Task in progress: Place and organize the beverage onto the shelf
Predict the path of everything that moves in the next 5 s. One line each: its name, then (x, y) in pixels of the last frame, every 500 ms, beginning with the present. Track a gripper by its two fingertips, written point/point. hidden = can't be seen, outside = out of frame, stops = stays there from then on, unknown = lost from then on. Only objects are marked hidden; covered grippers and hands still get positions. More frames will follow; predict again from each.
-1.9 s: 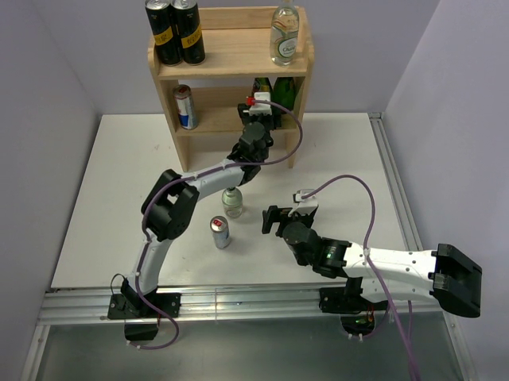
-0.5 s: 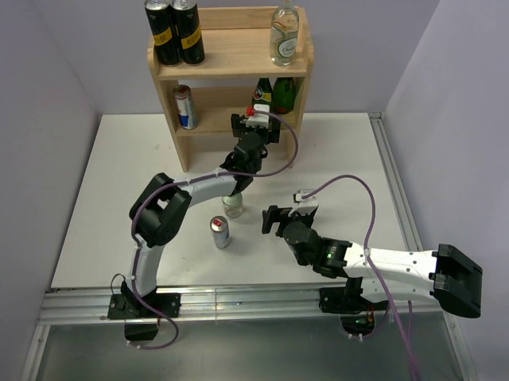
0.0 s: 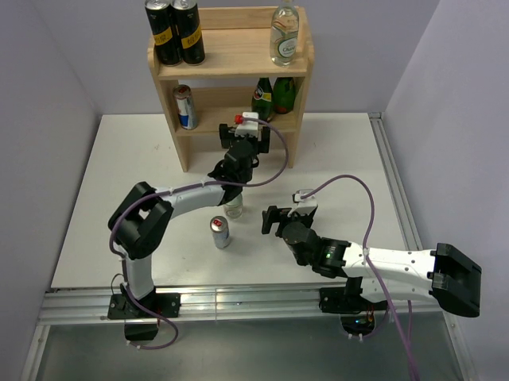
robot's left gripper: (234, 129)/(261, 131) (221, 152)/(250, 156) (198, 177)/(230, 178) (205, 230)/(235, 231) (203, 247)/(232, 248) (213, 236)/(240, 237) (214, 224)/(229, 222) (209, 203)/(227, 200) (202, 143)/(220, 141) (195, 122)/(211, 120) (199, 115)/(215, 113)

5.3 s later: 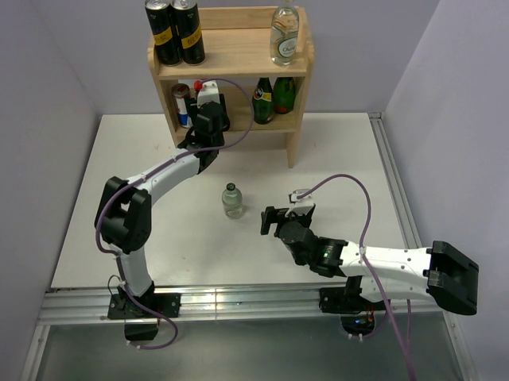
clear glass bottle: (232, 202) (232, 202) (232, 202) (232, 202) (232, 202) (232, 202) (232, 201) (233, 198) (238, 182) (251, 115) (259, 56)
robot's left gripper: (199, 109)/(215, 107) (198, 107)/(216, 104) (198, 112)/(221, 109) (198, 118)/(224, 115) (188, 141)/(217, 137) (180, 164)/(210, 160) (168, 178)/(197, 173) (168, 180)/(197, 175) stops
robot's right gripper: (263, 212)/(289, 210) (262, 213)/(289, 211) (262, 213)/(289, 211) (262, 213)/(289, 211) (261, 214)/(288, 211) (218, 219)/(244, 211) (217, 210)/(242, 205) (217, 199)/(240, 195) (225, 194)/(244, 190) (224, 104)/(251, 102) (240, 32)/(273, 33)

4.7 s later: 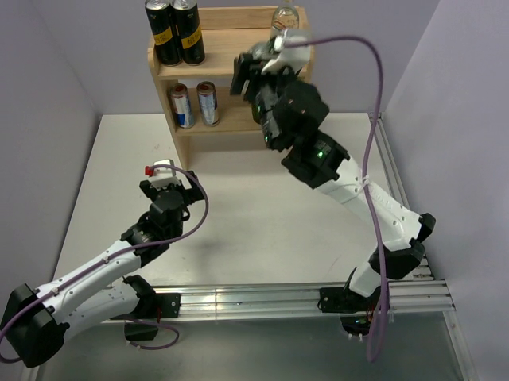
clear glass bottle: (260, 69) (258, 48) (259, 45) (259, 41) (258, 37) (252, 34) (250, 30) (250, 29) (254, 32) stops
robot's right gripper: (235, 57)/(267, 58) (238, 42)/(268, 40) (237, 43)/(266, 41) (240, 42)/(266, 41) (237, 35)/(264, 37) (230, 38)/(261, 40) (233, 41)/(257, 43) (232, 43)/(257, 43) (236, 50)/(261, 51) (233, 50)/(258, 51) (232, 50)/(257, 51)

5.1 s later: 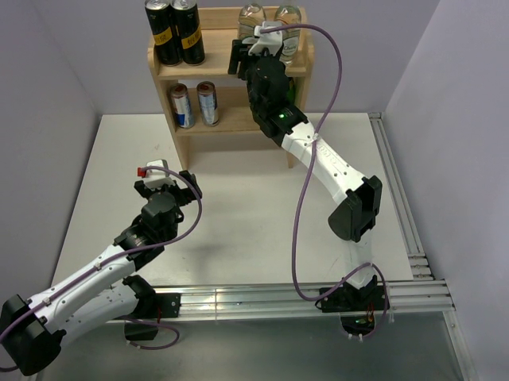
clear glass bottle: (251, 33) (251, 33) (246, 34) (246, 34) (247, 34) (248, 34) (256, 34) (261, 34) stops
robot's right gripper: (232, 51)/(257, 51) (231, 51)/(257, 51) (224, 51)/(255, 51) (226, 53)/(257, 53) (228, 51)/(260, 53) (233, 52)/(264, 55) (241, 49)/(272, 53) (246, 47)/(277, 52) (249, 54)/(280, 58) (255, 68)/(285, 74) (255, 150)/(283, 151)

